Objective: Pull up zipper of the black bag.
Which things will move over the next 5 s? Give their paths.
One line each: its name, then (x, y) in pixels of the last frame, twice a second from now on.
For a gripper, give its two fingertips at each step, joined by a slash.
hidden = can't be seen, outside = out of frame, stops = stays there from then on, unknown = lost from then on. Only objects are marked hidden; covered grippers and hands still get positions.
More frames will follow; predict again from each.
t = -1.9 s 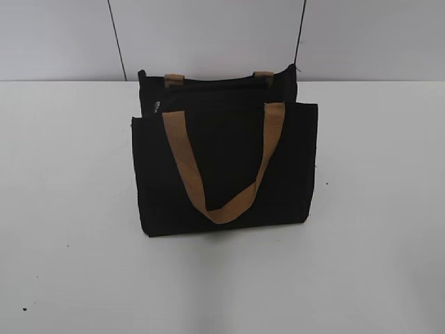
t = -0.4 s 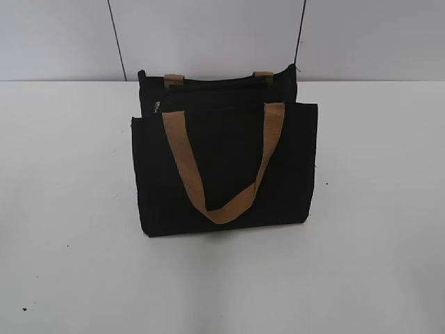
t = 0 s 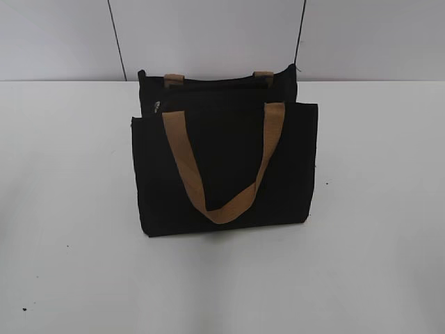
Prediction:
black bag with brown handles: (224, 156) (224, 156) (224, 156) (224, 156) (224, 156) (224, 155) (221, 153) (215, 150) (206, 150) stops
metal zipper pull: (156, 109) (156, 109) (156, 109) (156, 108) (151, 105) (145, 102) (144, 96) (147, 89) (139, 88) stops
robot's left gripper: outside outside (87, 150)/(99, 156) (139, 153)/(147, 162) (157, 151)/(165, 161) (158, 151)/(159, 153) (107, 67)/(109, 69) (93, 37)/(95, 39) (88, 28)/(90, 29) (87, 25)/(89, 26) (87, 24)/(89, 25)
robot's right gripper: outside outside outside outside outside outside outside outside outside (442, 91)/outside (200, 81)/(239, 85)

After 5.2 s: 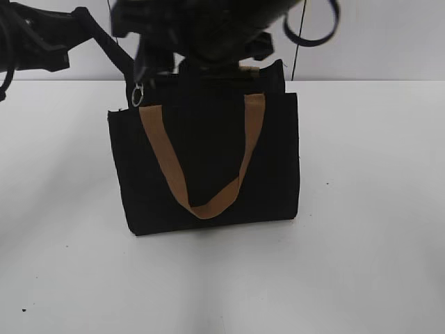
metal zipper pull: (138, 88) hidden hidden hidden (162, 73) (213, 84) (265, 87) (271, 87) (267, 89) (262, 92) (259, 93)
robot's left gripper: (87, 24)/(89, 25) (87, 24)/(90, 25) (87, 24)/(90, 25) (88, 25)/(90, 26) (81, 47)/(83, 48) (71, 91)/(73, 92) (70, 91)/(73, 91) (63, 93)/(73, 96) (21, 166)/(63, 172) (33, 246)/(60, 261) outside
robot's right gripper: (143, 74)/(181, 78) (114, 96)/(147, 102) (125, 98)/(128, 99) (146, 91)/(146, 91) (186, 79)/(186, 79) (231, 90)/(231, 90) (297, 91)/(297, 91) (291, 100)/(305, 92) (264, 75)/(302, 56) (320, 18)/outside outside

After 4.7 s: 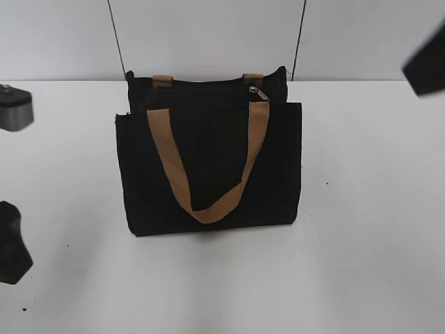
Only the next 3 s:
robot's left gripper: outside/(21, 279) outside outside outside outside outside outside
robot's right gripper: (420, 88)/outside outside stops

